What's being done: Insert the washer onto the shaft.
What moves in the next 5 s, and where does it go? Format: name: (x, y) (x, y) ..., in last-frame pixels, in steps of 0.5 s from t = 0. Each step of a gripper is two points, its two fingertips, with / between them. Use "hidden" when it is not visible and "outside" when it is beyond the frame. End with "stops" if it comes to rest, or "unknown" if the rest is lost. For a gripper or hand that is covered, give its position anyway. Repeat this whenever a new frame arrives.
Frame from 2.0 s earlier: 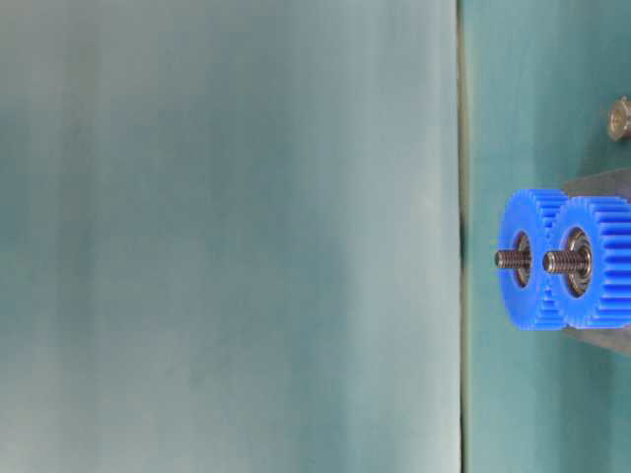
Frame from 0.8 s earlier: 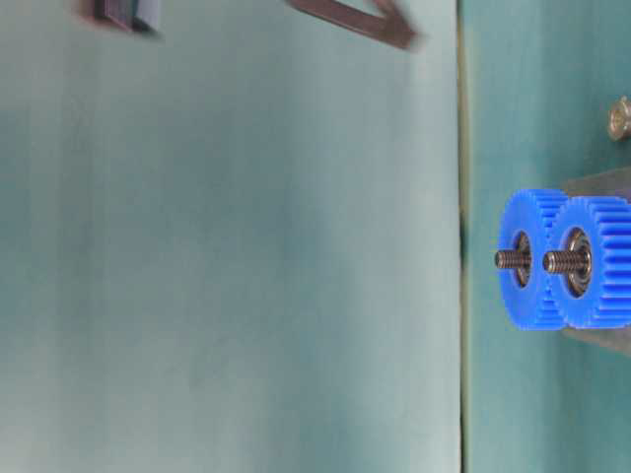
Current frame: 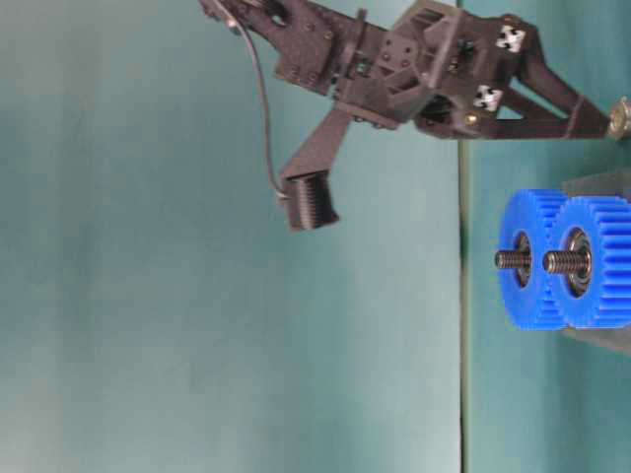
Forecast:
metal washer: (620, 119) (620, 119) (621, 119) (611, 130) (554, 186) (497, 242) (496, 259) (502, 257) (502, 257) (520, 258) (521, 259)
black gripper: (608, 125)/(598, 126) (629, 114)/(622, 117) (629, 115)/(623, 117) (620, 127)/(613, 129) (564, 182)/(556, 184) (508, 238)/(500, 239) (508, 259)/(500, 258) (516, 256)/(507, 256) (516, 256)/(507, 256) (521, 249)/(510, 250) (483, 129)/(471, 130)

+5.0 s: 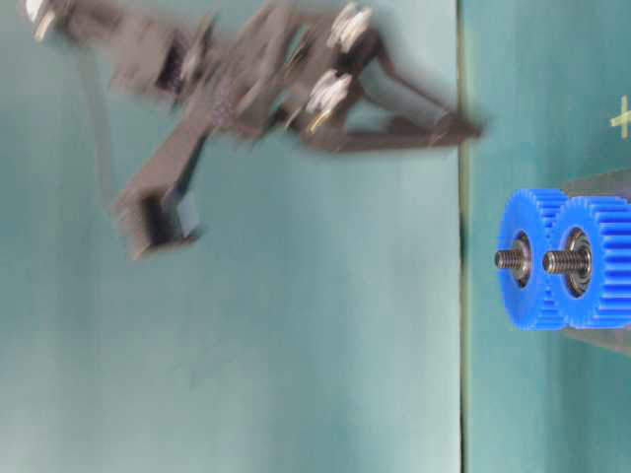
metal washer: hidden hidden hidden hidden hidden (542, 176) (525, 239) (536, 248) (547, 258) (553, 262) (562, 262)
black gripper: (483, 129)/(471, 130) outside outside outside outside (558, 169)/(547, 169) (541, 234)/(531, 234) (553, 244)/(542, 244) (565, 254)/(553, 254) (571, 259)/(560, 259) (568, 260)/(555, 259)

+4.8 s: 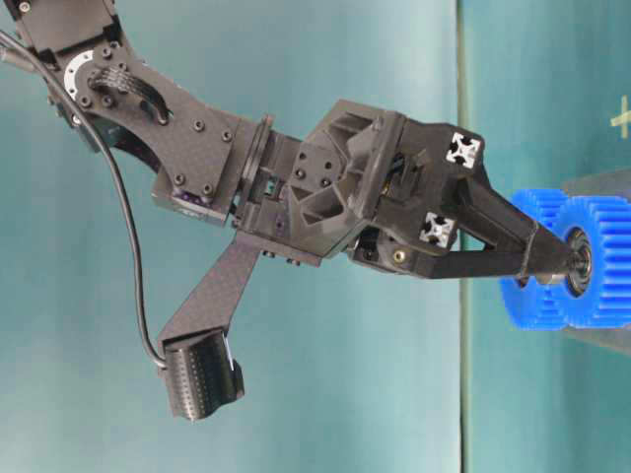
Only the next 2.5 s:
metal washer: (552, 261) (576, 262) stops
black gripper: (571, 258)/(559, 258) (564, 262)/(549, 260) (434, 208)/(423, 206) outside outside outside

